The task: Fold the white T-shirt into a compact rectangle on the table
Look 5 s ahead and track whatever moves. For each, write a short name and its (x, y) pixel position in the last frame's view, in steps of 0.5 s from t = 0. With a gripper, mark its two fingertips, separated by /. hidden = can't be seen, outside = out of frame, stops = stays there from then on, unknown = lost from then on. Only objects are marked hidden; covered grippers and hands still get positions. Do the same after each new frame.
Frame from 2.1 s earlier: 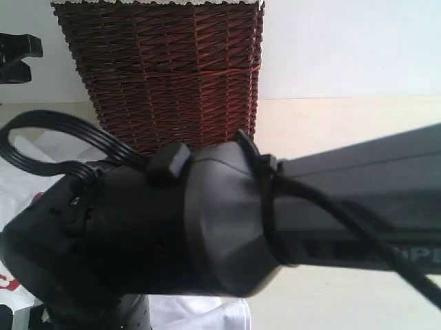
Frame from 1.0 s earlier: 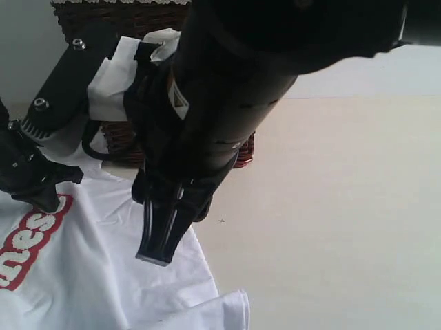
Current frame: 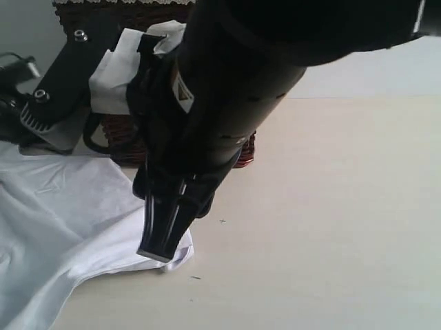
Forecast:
robot's left gripper: (72, 151)/(72, 150) (68, 225)/(69, 225) (89, 174)/(90, 174) (158, 238)/(172, 266) (158, 238)/(169, 267) (160, 223)/(171, 248) (140, 203)/(155, 235) (168, 225)/(168, 226) (163, 211)/(182, 242) (165, 227)/(174, 245) (181, 195)/(183, 200)
robot's right gripper: (160, 209)/(178, 159) (165, 200)/(184, 149) (204, 141)/(229, 95) (257, 43)/outside outside outside outside outside outside outside outside

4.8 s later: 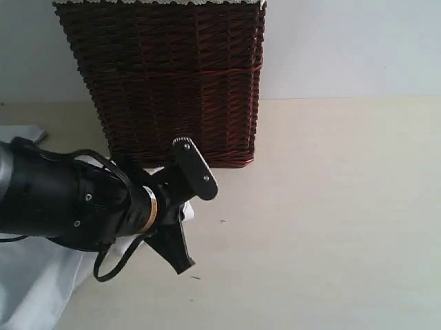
white T-shirt with red lettering: (59, 217) (64, 218) (72, 225) (72, 225) (72, 225) (72, 225) (73, 225) (77, 227) (92, 239) (102, 247) (102, 247)
robot's left gripper: (174, 210)/(176, 214) (170, 196)/(181, 211) (130, 268)/(147, 299) (125, 283)/(141, 314) (94, 271)/(117, 300) (113, 277)/(128, 297) (103, 272)/(112, 283) (131, 234)/(132, 235) (166, 252)/(167, 254) (120, 301)/outside (46, 189)/(70, 201)

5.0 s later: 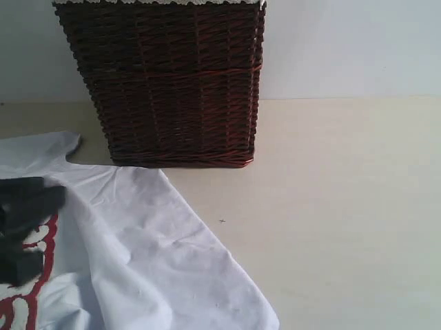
white T-shirt with red lettering: (102, 247) (102, 247) (102, 247) (96, 246) (89, 245) (84, 243) (84, 243) (84, 243) (80, 242) (45, 275) (41, 276)
robot's left gripper: (46, 189)/(70, 201) (18, 263)/(19, 264) outside outside outside (153, 182)/(172, 186) (142, 197)/(175, 199) (147, 196)/(148, 197) (105, 162)/(107, 163) outside (37, 204)/(66, 226)

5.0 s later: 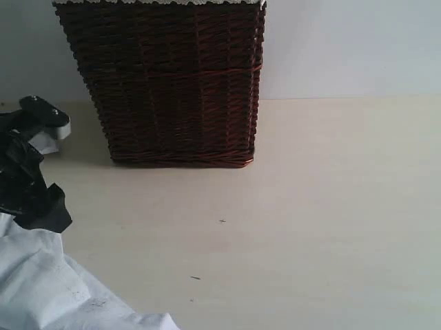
white T-shirt with red lettering: (41, 276) (77, 259) (113, 242) (127, 236) (127, 237) (127, 237) (113, 242) (98, 248) (83, 254) stops
robot's left gripper: (37, 204)/(66, 226) (45, 236)/(48, 239) (165, 131)/(166, 133) (134, 181)/(135, 183) (57, 105)/(80, 115) (7, 290)/(12, 291) outside outside outside outside outside
robot's right gripper: outside outside outside outside outside outside outside (289, 6)/outside (287, 13)/outside (287, 14)/outside (282, 7)/outside

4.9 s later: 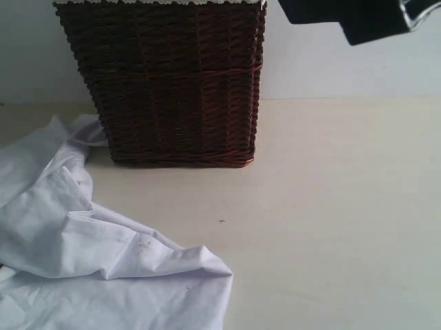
robot's right gripper: (283, 8)/outside (283, 15)/outside (284, 17)/outside (284, 17)/outside (281, 21)/outside (281, 22)/outside outside outside (110, 195)/(152, 160) (69, 174)/(103, 152) (46, 194)/(69, 177)

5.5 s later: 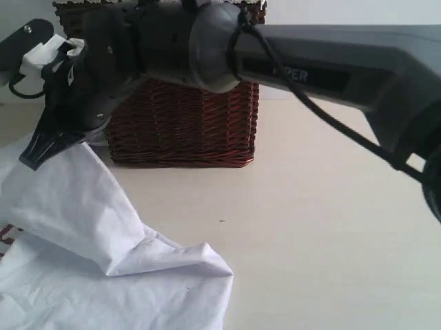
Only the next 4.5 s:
white T-shirt with red lettering: (84, 247) (96, 236) (105, 228) (105, 228) (106, 228) (117, 235) (127, 241) (130, 240) (142, 239) (150, 239)
robot's right gripper: (62, 137)/(63, 135) (202, 68)/(203, 67) (176, 108)/(195, 90) (118, 198)/(119, 197) (182, 303)/(182, 303) outside (206, 222)/(207, 221) (235, 211)/(236, 211) (284, 212)/(285, 212) (285, 194)/(286, 194)

